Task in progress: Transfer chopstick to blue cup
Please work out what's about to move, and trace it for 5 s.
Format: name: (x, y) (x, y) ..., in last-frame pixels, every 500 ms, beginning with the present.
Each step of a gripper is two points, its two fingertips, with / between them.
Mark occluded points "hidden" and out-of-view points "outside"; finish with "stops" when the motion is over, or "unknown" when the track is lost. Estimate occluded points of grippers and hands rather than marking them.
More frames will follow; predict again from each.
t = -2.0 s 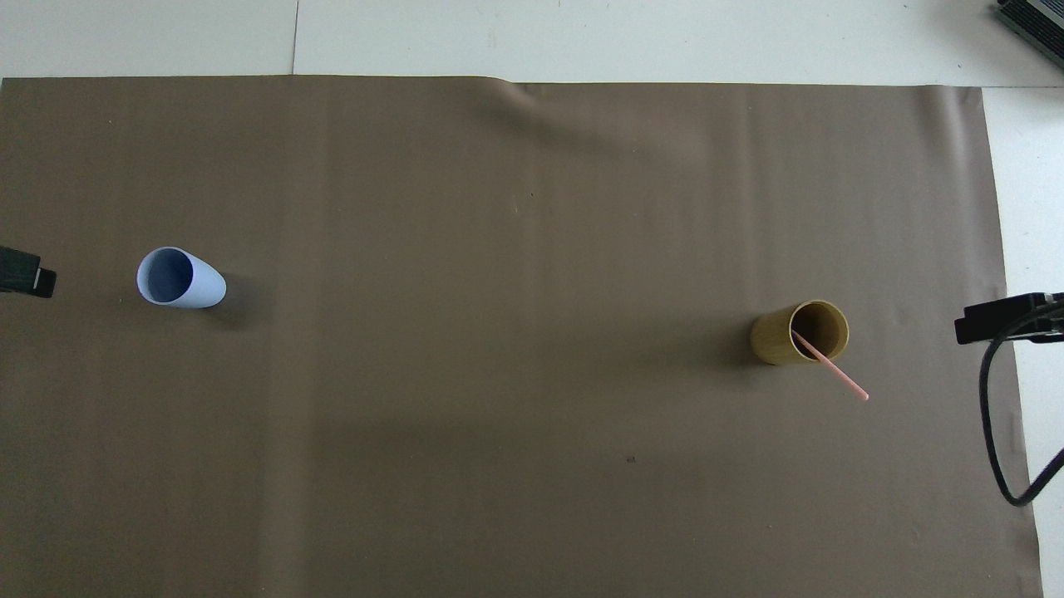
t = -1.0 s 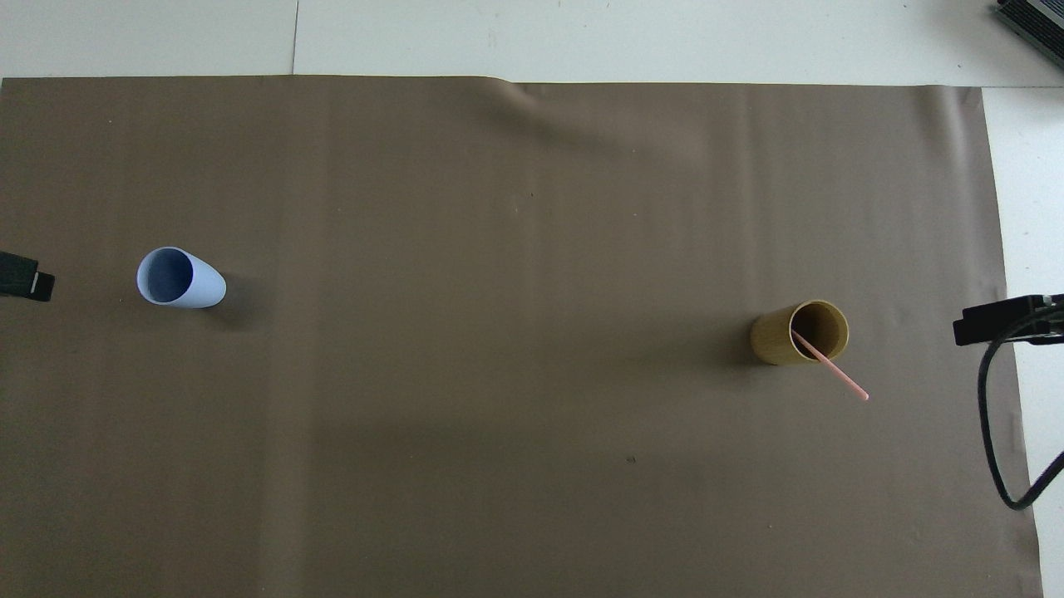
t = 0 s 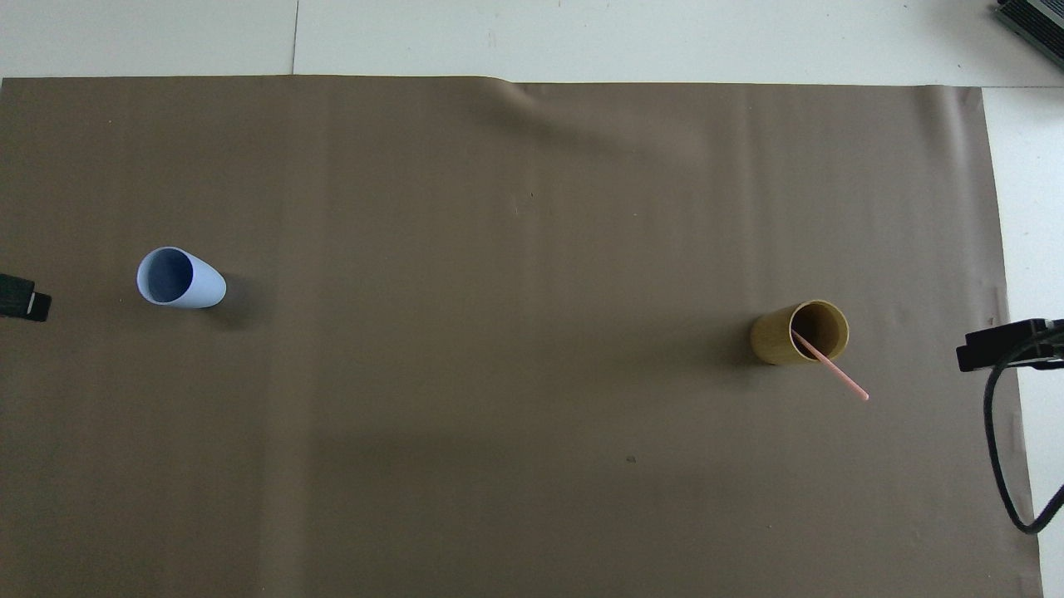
left gripper: (51, 299)/(46, 319) (55, 297)/(50, 317) (55, 299)/(50, 319) (55, 297)/(50, 316) (52, 286)/(49, 306) (51, 281)/(47, 301) (47, 268)/(44, 287) (64, 246)/(61, 262) (117, 243)/(113, 256) (165, 260)/(159, 273) (168, 269)/(155, 279)

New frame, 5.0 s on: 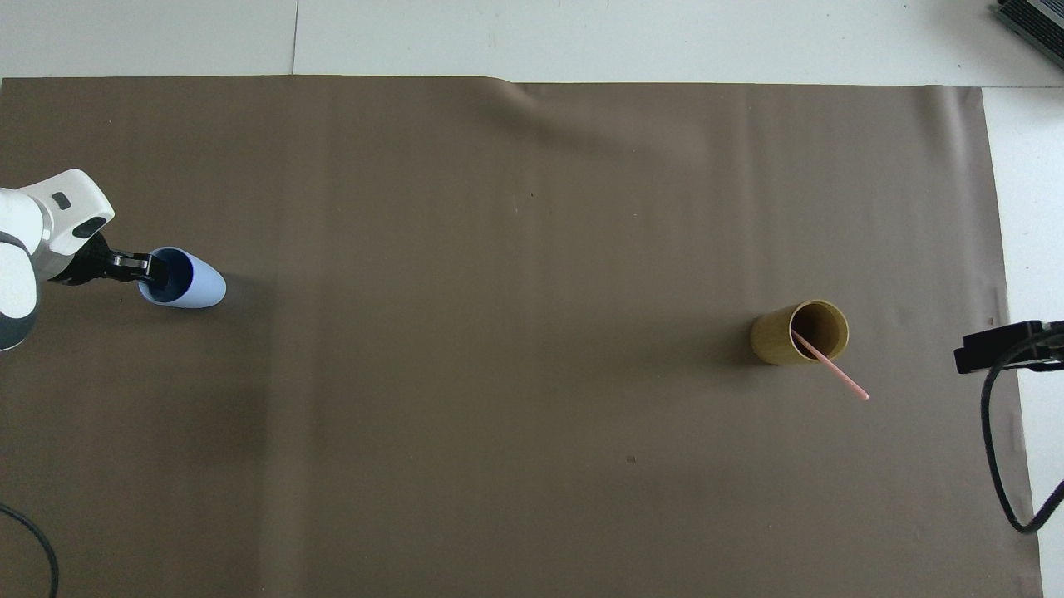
blue cup: (180, 277) (178, 274) (224, 273) (324, 284) (430, 308) (496, 344) (522, 365) stops
left gripper: (168, 269)/(155, 279) (162, 264)/(155, 274) (210, 262)/(203, 272) (322, 272)/(314, 281) (440, 298)/(433, 307) (512, 338)/(504, 345) (538, 361)/(530, 367) (547, 363)/(539, 372) (512, 339)/(505, 353) (361, 266)/(361, 284) (107, 261)/(106, 278)
right gripper: (954, 352)/(958, 370) (954, 352)/(958, 370) (953, 352)/(956, 370) (931, 351)/(935, 368) (880, 349)/(883, 367) (823, 356)/(824, 372) (803, 360)/(803, 377) (805, 360)/(805, 379) (811, 360)/(810, 377) (826, 360)/(825, 372) (828, 360)/(826, 370)

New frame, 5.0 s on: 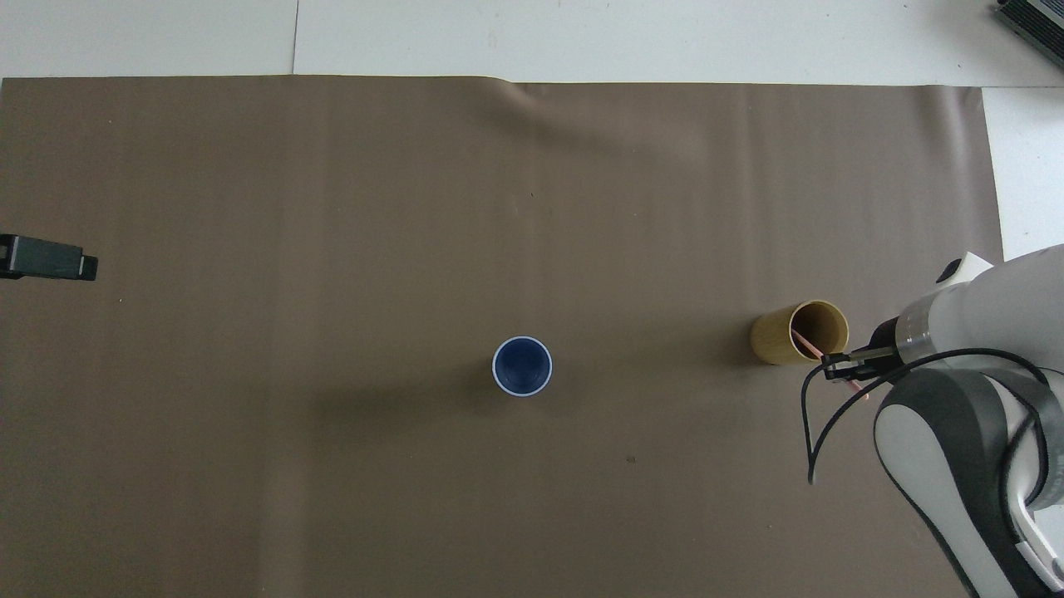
pink chopstick: (825, 360) (831, 357) (857, 360) (830, 370) (728, 381) (635, 375) hidden hidden hidden hidden (525, 403)
left gripper: (96, 261)/(95, 277) (18, 264)/(14, 284) stops
right gripper: (828, 360)/(826, 370) (837, 359)/(833, 369) (869, 363)/(867, 374) (842, 374)/(840, 385) (733, 383)/(731, 394) (603, 376)/(598, 383) (520, 383)/(514, 389) (518, 394)/(511, 401) (518, 402)/(512, 409) (526, 400)/(519, 405) (529, 396)/(519, 399)

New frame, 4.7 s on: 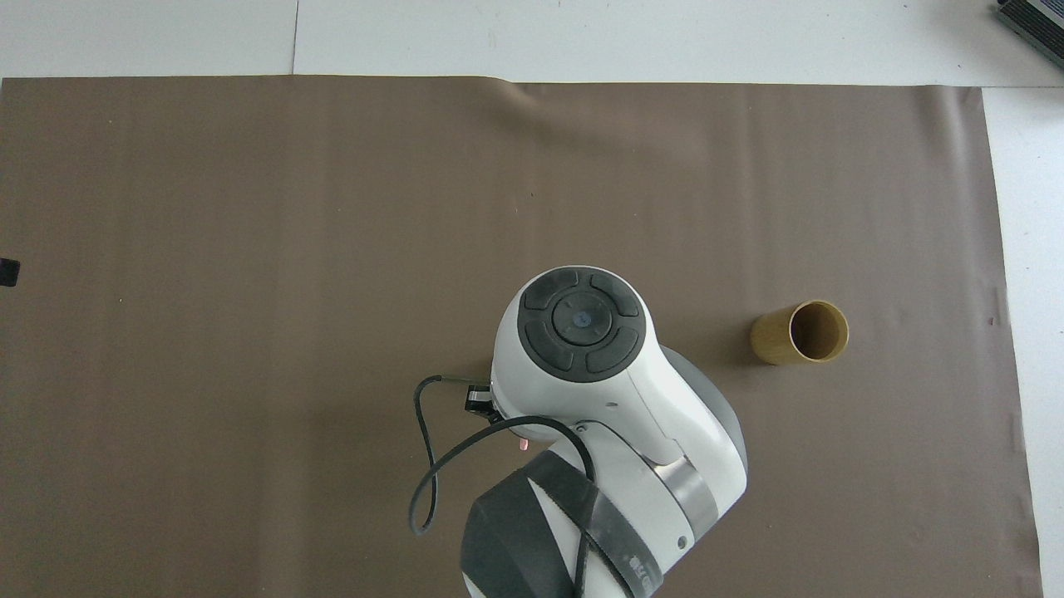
right gripper: (530, 399)/(522, 402) (527, 394)/(516, 396) (531, 388)/(499, 390) (535, 383)/(498, 385) (631, 323)/(612, 333) (769, 261)/(768, 280) (927, 259)/(924, 277) (993, 280)/(990, 300) (940, 315)/(938, 335) (955, 314)/(955, 336) (961, 316)/(963, 336)

